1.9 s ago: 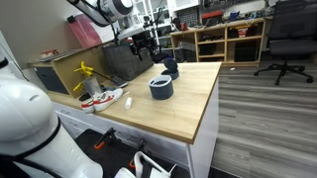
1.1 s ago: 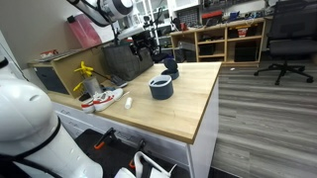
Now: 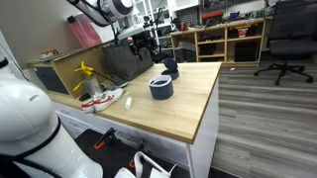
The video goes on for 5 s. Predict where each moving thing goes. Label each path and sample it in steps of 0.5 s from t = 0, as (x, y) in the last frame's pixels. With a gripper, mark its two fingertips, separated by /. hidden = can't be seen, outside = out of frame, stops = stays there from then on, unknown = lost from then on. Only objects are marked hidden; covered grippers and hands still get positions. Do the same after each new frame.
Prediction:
gripper: (154, 57)/(142, 60) (154, 57)/(142, 60) (154, 57)/(142, 60) (154, 57)/(142, 60) (154, 57)/(142, 60) (155, 56)/(142, 60) (160, 55)/(147, 60) (167, 63)/(154, 67) (171, 70)/(157, 74) (170, 73)/(157, 76) (167, 76)/(153, 78)

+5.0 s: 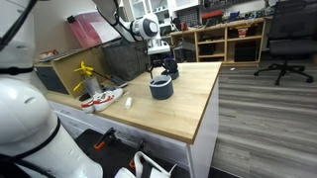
gripper: (167, 76)/(153, 78) (166, 79)/(153, 81) (167, 79)/(154, 81) (167, 83)/(155, 85) (166, 81)/(156, 83) (170, 80)/(160, 84) (171, 79)/(160, 83) (171, 80)/(160, 83) (170, 78)/(159, 80) (168, 78)/(156, 79) (169, 81)/(158, 82)

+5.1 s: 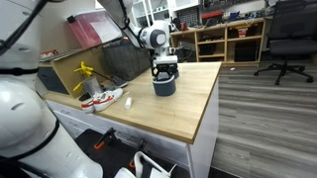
gripper: (169, 81)/(158, 82) (169, 80)/(158, 81) (166, 80)/(154, 81) (163, 83)/(154, 84) (162, 83)/(153, 85) (162, 84)/(155, 86) (164, 87)/(163, 88) (166, 86)/(164, 87) (169, 80)/(161, 83) (168, 79)/(158, 83) (166, 81)/(157, 84)

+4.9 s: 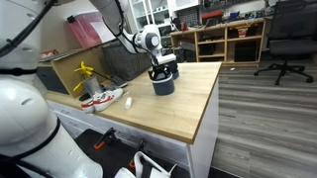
gripper: (167, 81)/(157, 84) (164, 80)/(159, 82) (161, 80)/(160, 81) (168, 82)/(161, 84) (168, 82)/(161, 84) (167, 82)/(161, 84) (167, 82)/(161, 84) (168, 81)/(159, 84) (168, 82)/(159, 84) (166, 84)/(161, 85) (165, 84)/(165, 84)

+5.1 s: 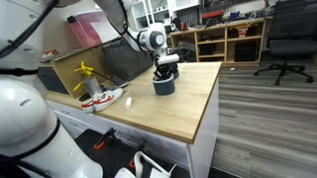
gripper: (166, 83)/(166, 84) (166, 73)/(166, 73) (168, 66)/(164, 68) (168, 61)/(161, 63) (164, 68)/(160, 69) (164, 75)/(160, 76) (166, 78)/(160, 81) (165, 82)/(160, 84) (163, 81)/(158, 83) (165, 81)/(157, 83) (166, 82)/(158, 84)

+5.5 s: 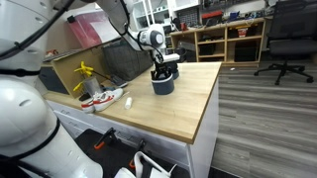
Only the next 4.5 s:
small white bottle: hidden hidden hidden hidden hidden (158, 61) (154, 61) (148, 60) (141, 68) (140, 82)
small white bottle: hidden hidden hidden hidden hidden (160, 66) (156, 70) (149, 78) (147, 81) (147, 81)
gripper: (167, 83)/(160, 85) (169, 82)/(160, 85) (169, 82)/(160, 86) (168, 88)/(164, 89) (167, 88)/(165, 88) (165, 71)/(163, 72) (160, 57)/(159, 58) (154, 58)/(152, 59) (144, 67)/(143, 68) (145, 82)/(143, 83)

